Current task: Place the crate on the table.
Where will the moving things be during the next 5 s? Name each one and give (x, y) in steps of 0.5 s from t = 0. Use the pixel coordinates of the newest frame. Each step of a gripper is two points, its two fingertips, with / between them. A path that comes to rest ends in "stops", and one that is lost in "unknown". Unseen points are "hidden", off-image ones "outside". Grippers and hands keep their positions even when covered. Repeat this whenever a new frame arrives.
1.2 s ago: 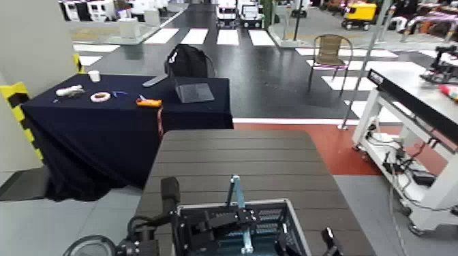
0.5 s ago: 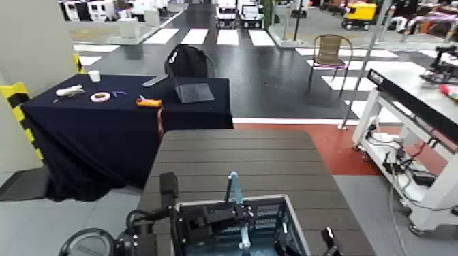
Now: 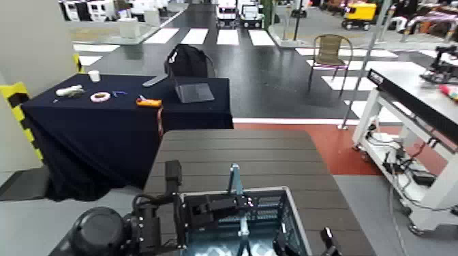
blue plastic crate with handles: (239, 233) (244, 221) (250, 215) (249, 208) (246, 209) (245, 214) stops
robot's left gripper: (254, 201)/(254, 201) (258, 188)/(259, 188) (263, 180)/(264, 179) (265, 171)/(265, 170) (260, 173)/(260, 173) (257, 178)/(257, 177) (250, 176)/(253, 171) (235, 176)/(245, 165) (205, 162)/(224, 154) (165, 160)/(196, 157) (145, 177)/(182, 178)

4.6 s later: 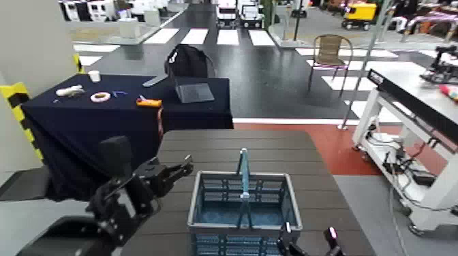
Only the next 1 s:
robot's left gripper: (159, 162)/(191, 160) (141, 181)/(179, 182) (129, 208)/(171, 207)

